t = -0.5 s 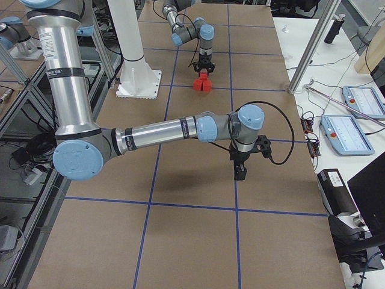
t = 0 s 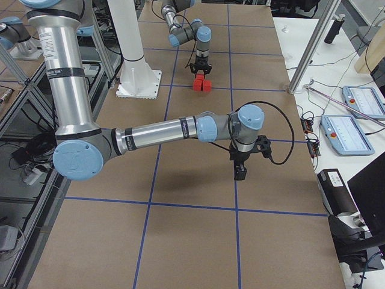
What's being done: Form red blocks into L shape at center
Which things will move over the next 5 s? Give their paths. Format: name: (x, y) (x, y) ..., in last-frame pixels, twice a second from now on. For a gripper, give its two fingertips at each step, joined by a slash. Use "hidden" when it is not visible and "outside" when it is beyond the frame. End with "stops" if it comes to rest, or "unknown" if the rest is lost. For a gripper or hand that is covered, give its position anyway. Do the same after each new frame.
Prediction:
robot's left gripper: (203, 79)/(196, 78) (200, 80)/(193, 79) (205, 77)/(197, 77) (208, 76)/(200, 76) (210, 76)/(203, 76) (211, 76)/(203, 76) (211, 77)/(203, 77) (211, 78)/(203, 77) (212, 78)/(203, 77) (221, 69)/(208, 70) (238, 51)/(226, 54)

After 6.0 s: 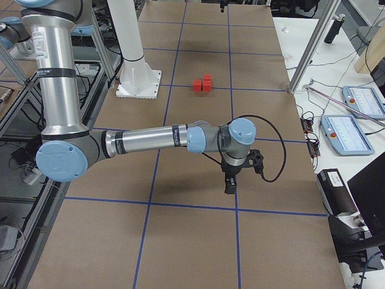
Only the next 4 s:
robot's left gripper: (225, 8)/(222, 14) outside outside stops
robot's right gripper: (225, 172)/(227, 192) (221, 179)/(222, 200) (220, 181)/(221, 202) (217, 183)/(217, 204) (217, 183)/(217, 203) (217, 183)/(217, 203) (218, 182)/(218, 202) stops

